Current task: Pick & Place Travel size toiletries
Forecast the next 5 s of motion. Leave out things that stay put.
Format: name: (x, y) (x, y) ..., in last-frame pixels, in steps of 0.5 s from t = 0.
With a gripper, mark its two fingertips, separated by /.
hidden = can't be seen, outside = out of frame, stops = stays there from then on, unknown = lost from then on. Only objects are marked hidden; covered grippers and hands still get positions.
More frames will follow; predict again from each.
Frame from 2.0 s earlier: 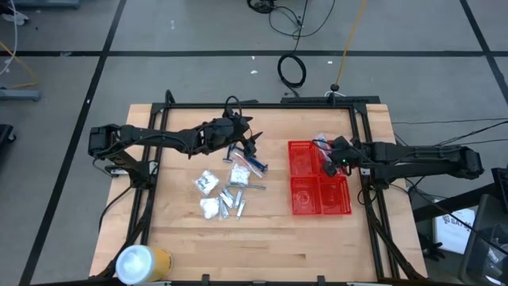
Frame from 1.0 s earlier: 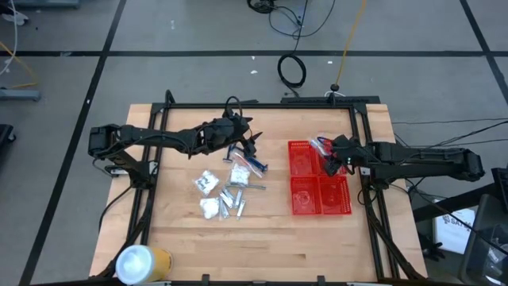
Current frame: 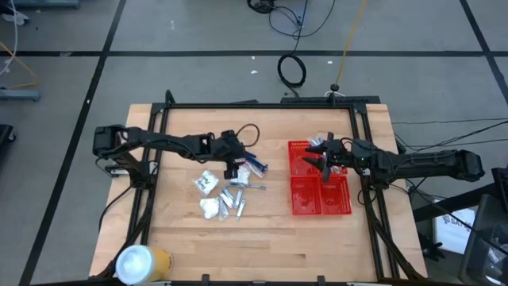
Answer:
wrapped toothbrush: (248, 164) (251, 164) (252, 164) (253, 164) (260, 157) (268, 150) (276, 149) (284, 149) (285, 148) stops
blue disposable razor: (256, 163) (258, 160) (259, 159) (260, 158) (259, 155) (258, 152) hidden hidden hidden hidden (258, 151)
robot's left gripper: (243, 149)/(244, 161) (246, 158)/(245, 166) (243, 166)/(243, 170) (243, 165)/(243, 169) (244, 156)/(244, 156) (260, 152)/(261, 152) (274, 153)/(274, 154) (280, 153)/(280, 153) (280, 153)/(280, 154) (280, 153)/(280, 154) (277, 139)/(280, 150)
robot's right gripper: (303, 157)/(304, 149) (303, 157)/(304, 150) (303, 157)/(304, 150) (303, 157)/(304, 150) (303, 157)/(304, 150) (303, 156)/(304, 149) (299, 151)/(300, 142) (288, 156)/(289, 143) (279, 155)/(280, 144) (280, 150)/(280, 149) (281, 147)/(281, 146)

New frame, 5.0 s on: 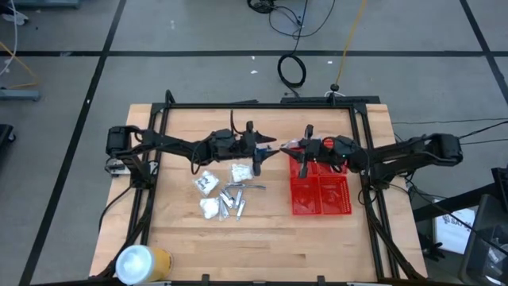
wrapped toothbrush: (288, 146) (305, 147) (321, 149) (326, 150) stops
blue disposable razor: hidden hidden hidden hidden hidden hidden hidden (225, 138) (225, 138) (224, 137) (247, 129)
robot's left gripper: (277, 139)/(280, 150) (269, 131)/(274, 145) (268, 133)/(273, 145) (267, 134)/(271, 147) (266, 135)/(271, 147) (265, 136)/(270, 148) (238, 131)/(245, 140) (220, 133)/(227, 140) (219, 139)/(224, 145) (218, 138)/(219, 139) (250, 129)/(251, 130)
robot's right gripper: (281, 147)/(281, 146) (307, 140)/(308, 139) (325, 147)/(325, 146) (330, 153)/(331, 152) (327, 156)/(331, 153) (318, 151)/(324, 145) (308, 142)/(313, 135) (307, 146)/(311, 140) (306, 145)/(310, 139) (306, 145)/(310, 139) (303, 142)/(307, 135)

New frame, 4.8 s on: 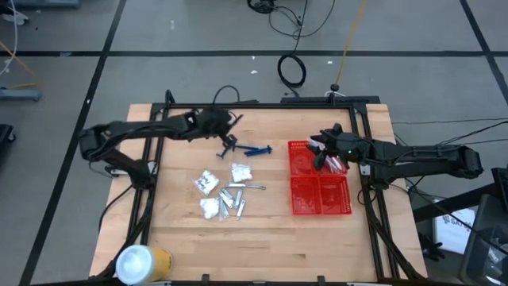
blue disposable razor: (233, 125) (267, 135) (275, 144) (277, 147) (278, 148) (283, 147) (309, 175) (329, 196) stops
robot's left gripper: (232, 126)/(233, 126) (267, 135)/(267, 136) (278, 146)/(278, 147) (278, 148)/(278, 148) (278, 151)/(278, 152) (277, 147)/(278, 155) (264, 126)/(270, 142) (260, 122)/(267, 136) (260, 122)/(267, 137) (251, 129)/(258, 143) (222, 139)/(232, 148)
robot's right gripper: (305, 144)/(309, 137) (294, 146)/(296, 138) (287, 150)/(289, 141) (284, 150)/(285, 142) (277, 148)/(278, 142) (279, 145)/(279, 144) (304, 171)/(304, 170) (332, 192)/(332, 191) (335, 194)/(337, 189) (319, 190)/(319, 182) (304, 167)/(306, 157)

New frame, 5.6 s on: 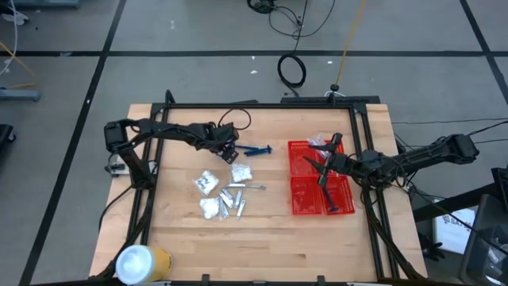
blue disposable razor: (226, 148) (226, 148) (228, 146) (241, 148) (257, 150) (272, 152) (277, 154) (278, 154) (281, 156) (294, 160) (323, 178)
robot's left gripper: (220, 144)/(230, 152) (219, 147)/(228, 156) (224, 152)/(225, 153) (222, 144)/(222, 144) (257, 135)/(257, 135) (277, 149)/(277, 150) (278, 155)/(278, 156) (278, 156)/(278, 157) (278, 156)/(278, 158) (267, 135)/(270, 143) (258, 132)/(263, 142)
robot's right gripper: (304, 155)/(307, 146) (304, 156)/(307, 146) (303, 157)/(306, 148) (302, 158)/(305, 149) (299, 153)/(302, 145) (292, 154)/(295, 145) (284, 159)/(285, 148) (277, 159)/(278, 150) (277, 156)/(277, 154) (285, 153)/(285, 152) (318, 176)/(318, 175)

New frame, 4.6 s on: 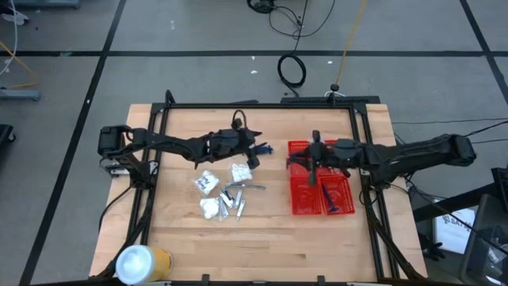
blue disposable razor: (296, 160) (330, 183) (337, 195) stops
robot's left gripper: (263, 133)/(267, 142) (258, 131)/(263, 141) (257, 130)/(262, 139) (257, 130)/(262, 139) (256, 131)/(261, 141) (259, 142)/(261, 153) (259, 147)/(261, 156) (259, 152)/(261, 161) (256, 153)/(258, 162) (258, 161)/(259, 170) (258, 148)/(260, 157)
robot's right gripper: (288, 157)/(289, 156) (324, 180)/(325, 179) (334, 196)/(335, 195) (332, 199)/(335, 194) (325, 201)/(327, 194) (312, 192)/(311, 184) (303, 175)/(303, 164) (303, 170)/(303, 160) stops

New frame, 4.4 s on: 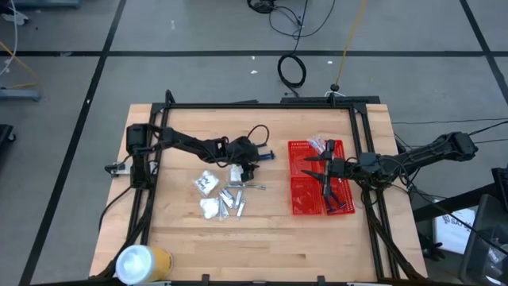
blue disposable razor: (254, 147) (254, 147) (254, 146) (254, 146) (259, 143) (263, 140) (268, 144) (271, 149) (272, 149) (273, 149) (282, 146)
robot's left gripper: (256, 160)/(257, 169) (261, 156)/(262, 165) (254, 143)/(256, 152) (252, 148)/(253, 157) (250, 152)/(251, 153) (261, 140)/(261, 140) (273, 146)/(273, 147) (275, 151)/(275, 151) stops
robot's right gripper: (303, 169)/(304, 160) (303, 169)/(304, 160) (302, 167)/(303, 158) (302, 167)/(303, 158) (302, 168)/(303, 158) (302, 164)/(304, 155) (297, 155)/(300, 146) (284, 155)/(285, 146) (273, 152)/(275, 144) (273, 149)/(273, 148) (277, 145)/(277, 144)

